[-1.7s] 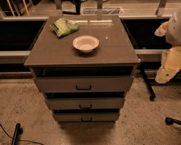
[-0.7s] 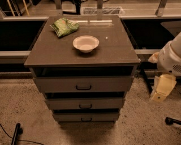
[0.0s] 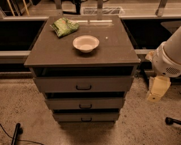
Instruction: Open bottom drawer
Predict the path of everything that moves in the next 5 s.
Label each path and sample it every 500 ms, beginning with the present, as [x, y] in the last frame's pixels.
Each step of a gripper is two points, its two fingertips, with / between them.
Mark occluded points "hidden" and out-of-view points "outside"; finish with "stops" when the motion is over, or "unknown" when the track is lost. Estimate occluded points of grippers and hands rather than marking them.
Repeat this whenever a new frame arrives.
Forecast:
robot gripper with yellow fingers: [146, 58]/[149, 101] [131, 73]/[135, 110] [121, 88]/[122, 123] [120, 86]/[121, 121] [120, 94]/[120, 128] [122, 105]/[119, 136] [122, 106]/[118, 136] [121, 107]/[117, 136] [120, 110]/[117, 137] [119, 112]/[116, 139] [115, 112]/[113, 137]

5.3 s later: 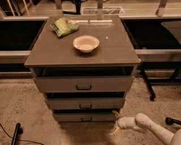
robot gripper with yellow fingers: [112, 111]/[110, 135] [111, 111]/[108, 134] [109, 110]/[105, 131] [110, 110]/[106, 130] [109, 110]/[106, 133] [109, 111]/[106, 131] [108, 111]/[105, 126] [108, 111]/[105, 126] [107, 112]/[106, 133] [110, 109]/[106, 130] [107, 110]/[105, 128]

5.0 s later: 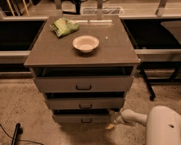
robot gripper with yellow fingers: [107, 110]/[105, 128] [107, 111]/[106, 127] [110, 109]/[106, 130] [110, 110]/[105, 129] [107, 110]/[105, 126] [106, 114]/[105, 121] [106, 115]/[105, 121] [109, 111]/[106, 128] [109, 112]/[107, 128] [108, 115]/[107, 125] [107, 118]/[106, 126]

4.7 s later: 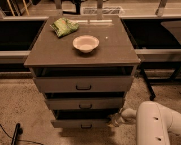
grey drawer with black handle: [86, 119] [85, 120] [85, 121] [85, 121] [85, 121] [85, 123] [85, 124] stops
robot gripper with yellow fingers: [107, 116]/[107, 125] [107, 119]/[106, 127] [108, 116]/[106, 132] [109, 114]/[106, 136] [109, 117]/[106, 137] [106, 124]/[105, 134] [106, 127]/[105, 136] [105, 128]/[106, 140] [104, 125]/[107, 144] [103, 125]/[105, 138] [103, 124]/[103, 131]

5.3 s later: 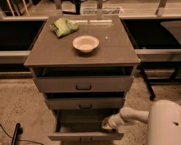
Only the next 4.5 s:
robot gripper with yellow fingers: [102, 124]/[102, 127] [103, 126]/[103, 128] [103, 127]/[103, 130] [103, 129]/[103, 131] [103, 130]/[103, 133] [103, 132]/[103, 134] [102, 132]/[103, 135] [101, 127]/[101, 130] [99, 125]/[99, 127] [99, 124]/[99, 126]

